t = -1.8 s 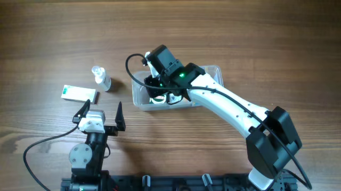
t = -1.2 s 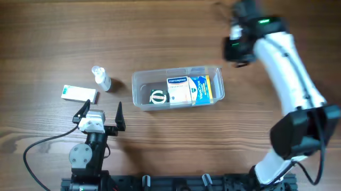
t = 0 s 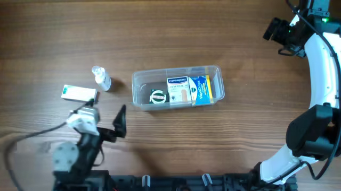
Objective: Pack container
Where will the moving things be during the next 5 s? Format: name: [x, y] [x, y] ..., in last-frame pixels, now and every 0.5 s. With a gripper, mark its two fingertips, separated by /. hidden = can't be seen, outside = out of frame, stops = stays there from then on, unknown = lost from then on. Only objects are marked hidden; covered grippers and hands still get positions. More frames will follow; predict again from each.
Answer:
left gripper: [94, 98]/[125, 105] [99, 95]/[124, 97] [121, 104]/[138, 107] [136, 107]/[149, 110] [136, 106]/[149, 108] [137, 103]/[150, 106] [144, 94]/[155, 97] [148, 91]/[158, 95] stops

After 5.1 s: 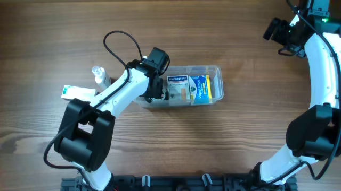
left gripper: [149, 92]/[159, 95] [149, 93]/[159, 96] [148, 93]/[159, 97] [151, 92]/[162, 96] [154, 90]/[165, 93] [155, 88]/[166, 91] [154, 87]/[164, 90] [151, 85]/[162, 88] [141, 83]/[152, 85] [78, 92]/[90, 81] [56, 100]/[67, 78]

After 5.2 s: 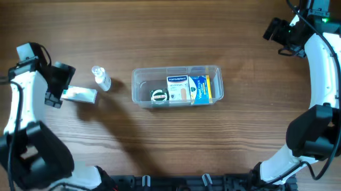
white and green medicine box: [79, 94] [79, 94] [79, 95] [75, 96] [64, 86] [88, 62] [169, 56] [182, 73] [190, 81] [196, 86] [197, 89]
left gripper: [62, 104]/[72, 77] [70, 107]/[78, 82] [72, 106]/[77, 85] [68, 103]/[72, 88] [56, 93]/[61, 78] [78, 66]/[87, 54] [160, 54]/[172, 51] [177, 67]/[185, 77] [186, 75]/[192, 88] [190, 78]/[197, 94] [176, 76]/[187, 92]

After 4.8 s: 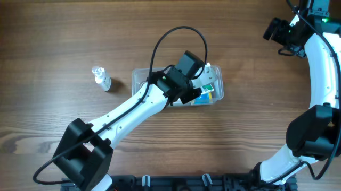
small white bottle: [102, 79] [102, 79] [102, 79] [102, 79] [102, 79] [102, 78] [102, 77] [101, 59] [140, 71] [150, 76] [153, 76]
left gripper: [189, 77]/[198, 95] [151, 76]/[166, 86] [113, 74]/[133, 76] [91, 75]/[115, 72] [95, 78]/[113, 76] [96, 80]/[110, 78] [96, 79]/[109, 76] [95, 63]/[109, 62] [133, 68]/[144, 77] [145, 73]/[154, 83] [147, 73]/[157, 83]

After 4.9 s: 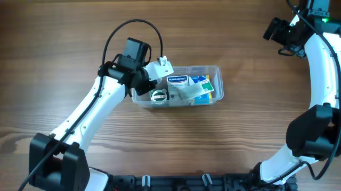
left gripper: [147, 73]/[157, 83] [148, 74]/[158, 84] [146, 73]/[160, 88] [144, 70]/[163, 92] [114, 62]/[138, 75] [81, 53]/[107, 56] [72, 51]/[99, 50] stops
right gripper: [265, 38]/[282, 33] [265, 38]/[282, 33] [265, 38]/[282, 33] [265, 38]/[282, 33] [265, 38]/[282, 33] [265, 38]/[282, 33] [265, 38]/[282, 33] [265, 33]/[284, 28] [287, 43]/[317, 39] [309, 116]/[340, 117] [292, 140]/[326, 140]

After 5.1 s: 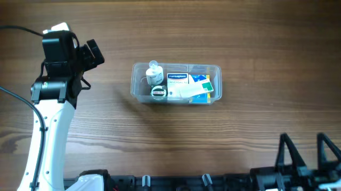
left gripper: [72, 51]/[99, 50] [72, 51]/[99, 50] [72, 51]/[99, 50] [72, 51]/[99, 50] [72, 51]/[99, 50] [72, 51]/[99, 50] [53, 59]/[81, 53] [69, 105]/[96, 99] [62, 105]/[92, 95] [78, 102]/[107, 97] [83, 102]/[111, 99]
right gripper: [284, 134]/[321, 133] [263, 93]/[295, 91] [249, 92]/[281, 90] [242, 95]/[274, 92] [234, 99]/[266, 94] stops

